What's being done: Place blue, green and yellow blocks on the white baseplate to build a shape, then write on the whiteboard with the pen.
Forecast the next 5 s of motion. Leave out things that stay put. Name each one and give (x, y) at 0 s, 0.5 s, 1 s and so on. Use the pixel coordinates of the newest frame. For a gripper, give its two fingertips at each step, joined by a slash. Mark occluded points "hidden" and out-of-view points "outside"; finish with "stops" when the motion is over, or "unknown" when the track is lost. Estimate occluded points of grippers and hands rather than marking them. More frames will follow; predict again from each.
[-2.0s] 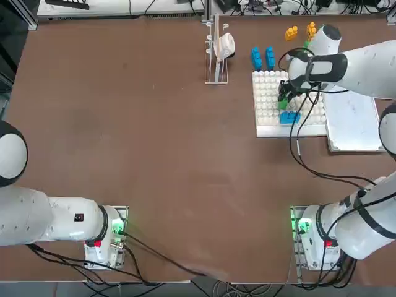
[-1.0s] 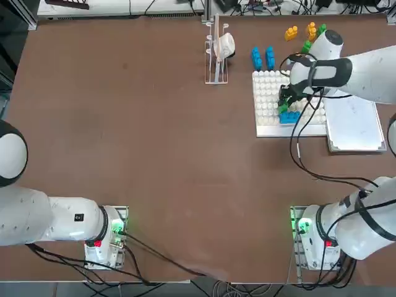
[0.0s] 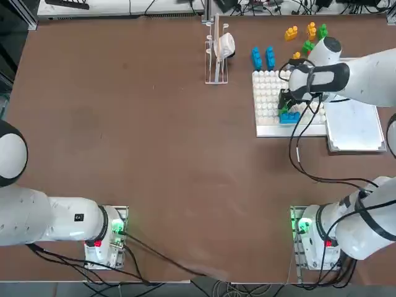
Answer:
right gripper: (279, 109)/(288, 108) (279, 109)/(287, 109) (278, 110)/(287, 109) (278, 110)/(288, 109) (277, 110)/(289, 109) (275, 106)/(289, 106) (279, 76)/(293, 76) (274, 67)/(289, 67) (270, 59)/(284, 58) (266, 55)/(279, 54) (267, 56)/(278, 55)

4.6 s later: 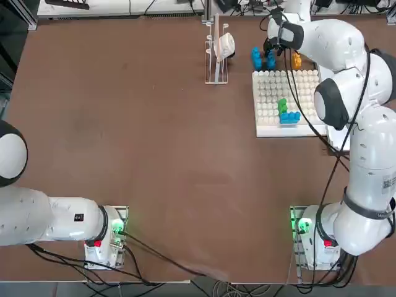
blue block: (270, 58) (271, 58) (273, 57) (278, 54) (283, 62) (285, 74) (286, 82) (287, 88) (287, 95) stops
right gripper: (265, 56)/(278, 54) (267, 56)/(277, 55) (270, 56)/(277, 54) (275, 54)/(281, 50) (282, 65)/(286, 60) (287, 78)/(290, 71) (288, 86)/(290, 79) (289, 93)/(291, 85) (290, 100)/(291, 92) stops

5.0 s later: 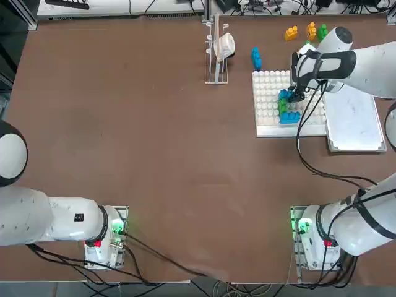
right gripper: (290, 101)/(291, 92) (290, 101)/(291, 92) (289, 101)/(291, 93) (288, 102)/(290, 94) (288, 103)/(290, 94) (288, 103)/(289, 93) (287, 102)/(288, 91) (286, 98)/(287, 90) (291, 81)/(295, 74) (298, 61)/(306, 57) (299, 49)/(310, 47)

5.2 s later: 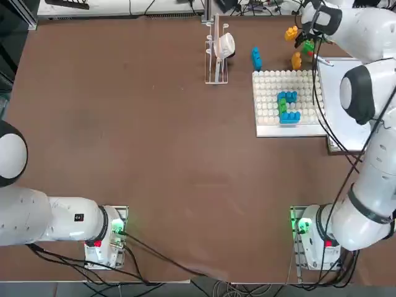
yellow block: (296, 61) (296, 61) (296, 61) (296, 61) (296, 60) (296, 57) (294, 62) (290, 71) (292, 81) (293, 83) (293, 84)
right gripper: (296, 46)/(309, 46) (292, 54)/(305, 54) (291, 57)/(304, 57) (291, 61)/(303, 60) (292, 63)/(301, 61) (292, 59)/(301, 57) (289, 63)/(298, 62) (285, 71)/(295, 70) (286, 82)/(296, 80) (287, 86)/(298, 83) (288, 87)/(298, 84)

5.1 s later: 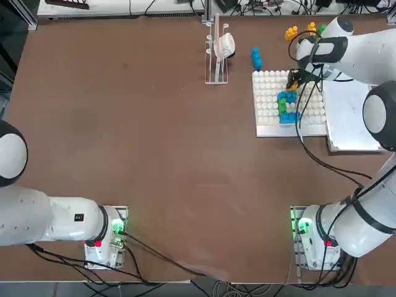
right gripper: (288, 87)/(298, 84) (289, 88)/(299, 85) (289, 88)/(299, 85) (289, 88)/(299, 85) (288, 88)/(299, 85) (288, 88)/(298, 85) (286, 87)/(299, 84) (285, 84)/(299, 82) (285, 81)/(299, 79) (284, 71)/(298, 70) (276, 51)/(291, 51)

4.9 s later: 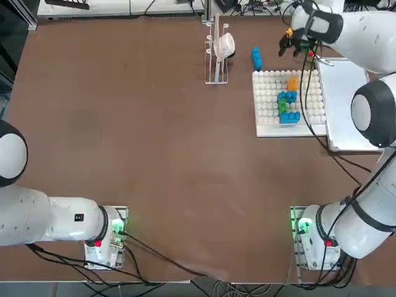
blue block: (256, 58) (256, 58) (256, 58) (256, 58) (256, 58) (257, 59) (257, 58) (259, 55) (264, 46) (268, 40) (269, 42)
right gripper: (280, 55)/(295, 55) (264, 39)/(278, 40) (252, 41)/(266, 42) (251, 49)/(265, 49) (251, 54)/(264, 54) (252, 58)/(262, 58) (252, 60)/(262, 59) (254, 57)/(263, 55) (260, 49)/(268, 45) (265, 44)/(271, 37) (269, 47)/(273, 39)

